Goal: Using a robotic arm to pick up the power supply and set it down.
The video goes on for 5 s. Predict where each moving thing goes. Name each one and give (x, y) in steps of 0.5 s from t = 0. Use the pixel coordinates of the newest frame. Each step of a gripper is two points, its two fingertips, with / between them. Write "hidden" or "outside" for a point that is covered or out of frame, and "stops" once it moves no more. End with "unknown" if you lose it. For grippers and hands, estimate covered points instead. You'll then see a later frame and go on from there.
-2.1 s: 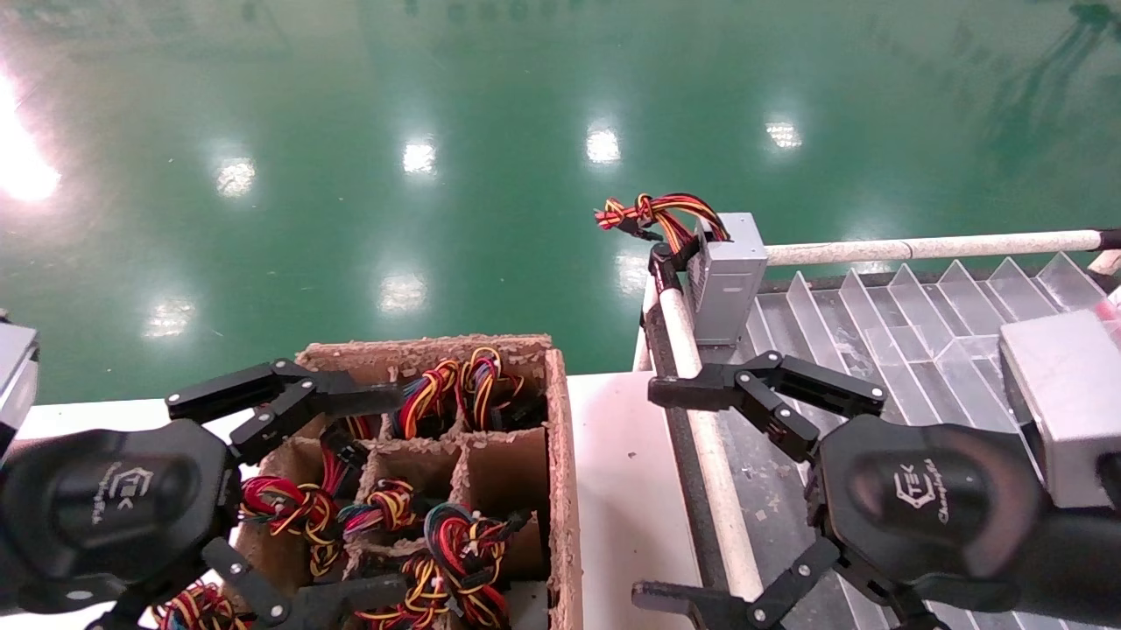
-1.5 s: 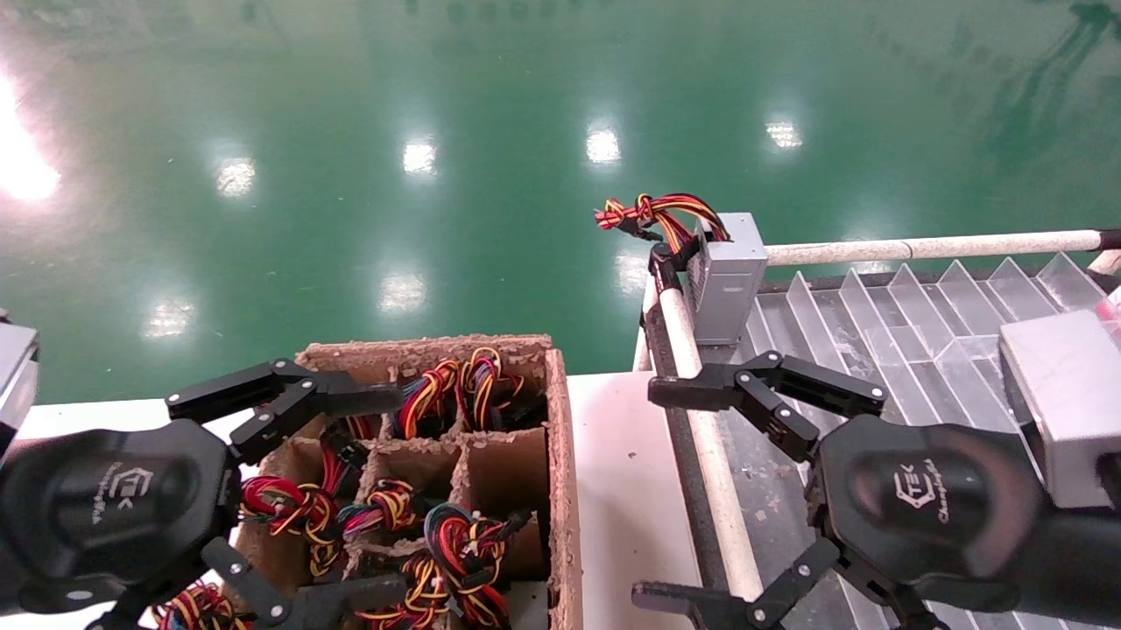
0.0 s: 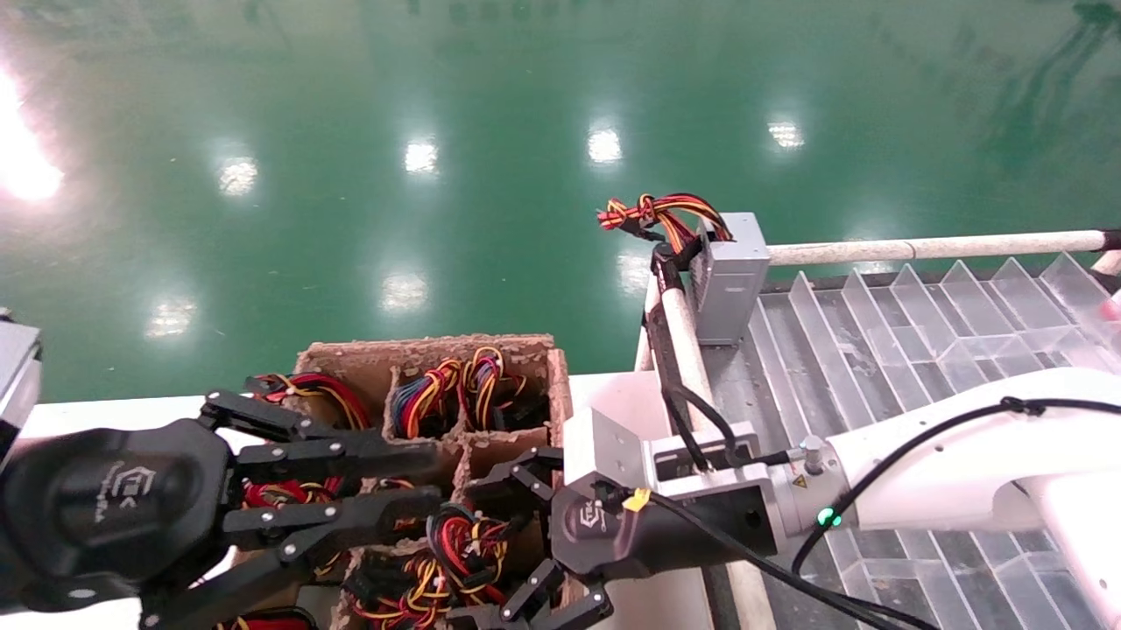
grey power supply with coloured cables: (489, 590) (488, 590) (487, 590) (486, 581) (487, 539) (506, 400) (595, 278) (760, 317) (800, 314) (779, 296) (750, 284)
robot's left gripper: (435, 510)/(433, 455) (437, 487)/(436, 475) stops
robot's right gripper: (476, 624)/(486, 517) (480, 603)/(489, 518) (470, 585)/(475, 538) (469, 549)/(473, 521) (463, 479)/(467, 454) (497, 273)/(505, 249) (654, 81)/(664, 57) (828, 150)/(838, 132) (879, 187)/(889, 172) (841, 173)/(851, 161) (796, 157)/(805, 147)

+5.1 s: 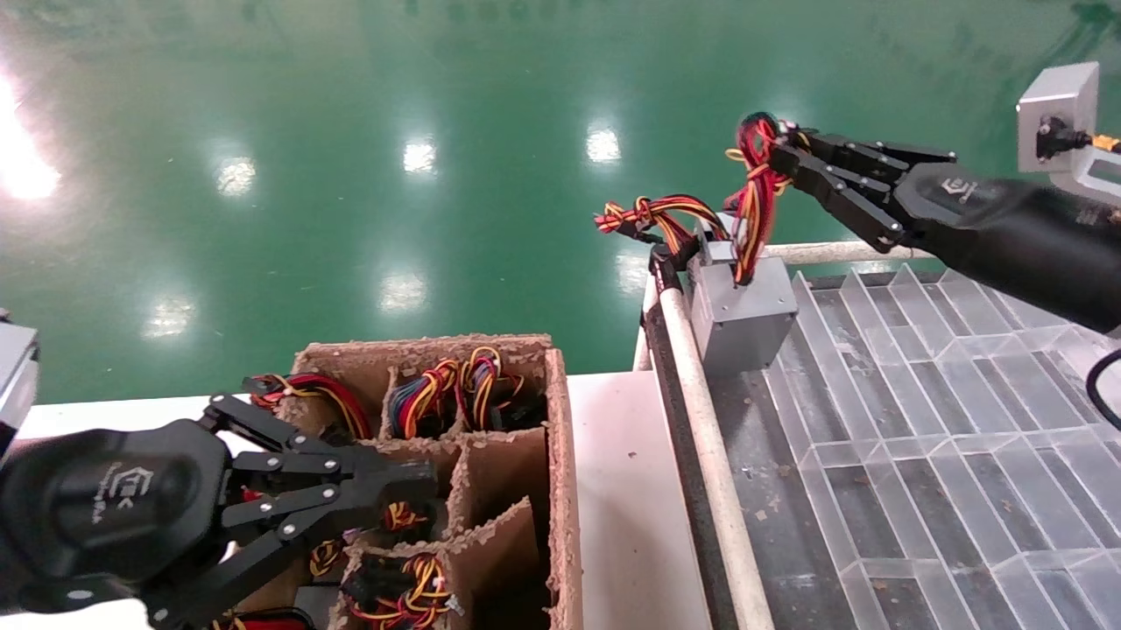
grey power supply with coloured cables: (744, 282) (749, 297) stops
robot's left gripper: (437, 486)/(436, 476) (437, 486)/(436, 476) (437, 486)/(436, 476) (437, 486)/(436, 476) (437, 486)/(436, 476) (437, 486)/(436, 476) (437, 486)/(436, 476) (437, 487)/(436, 475) (434, 510)/(433, 455) (420, 555)/(418, 421) (403, 586)/(403, 402)
robot's right gripper: (793, 160)/(803, 151) (800, 180)/(810, 173) (793, 205)/(804, 196) (781, 197)/(805, 177) (775, 195)/(817, 151) (754, 193)/(803, 126) (738, 227)/(783, 154) (715, 295)/(752, 209) (687, 430)/(708, 314) (669, 616)/(670, 444) (670, 610)/(672, 440)

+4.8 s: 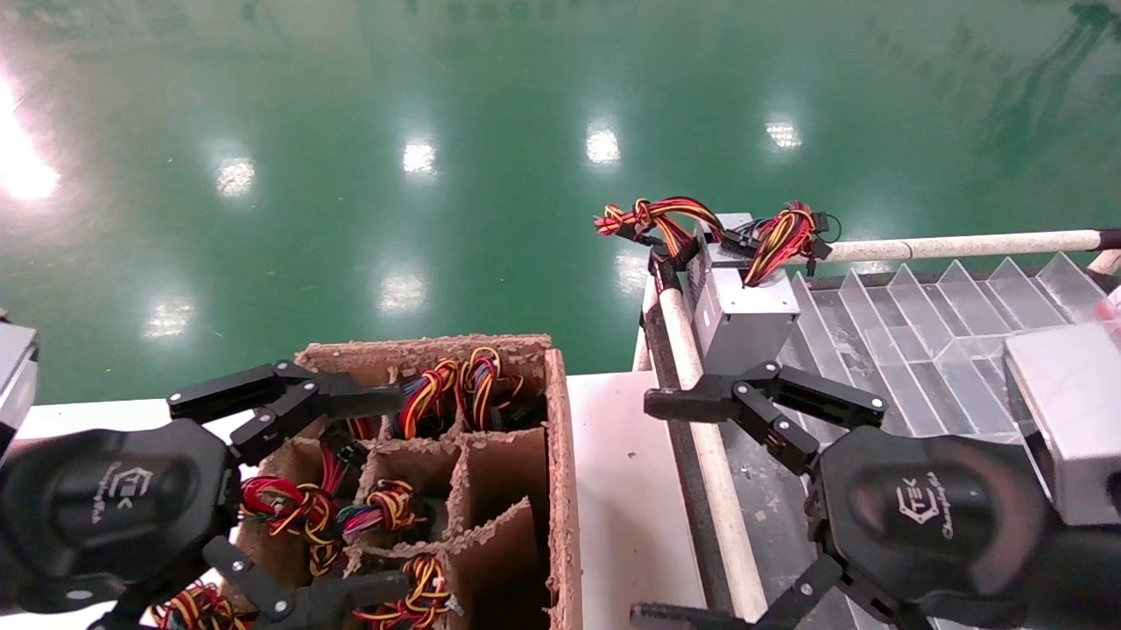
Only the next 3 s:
robot's right gripper: (669, 622)/(670, 448) (670, 602)/(673, 435) stops

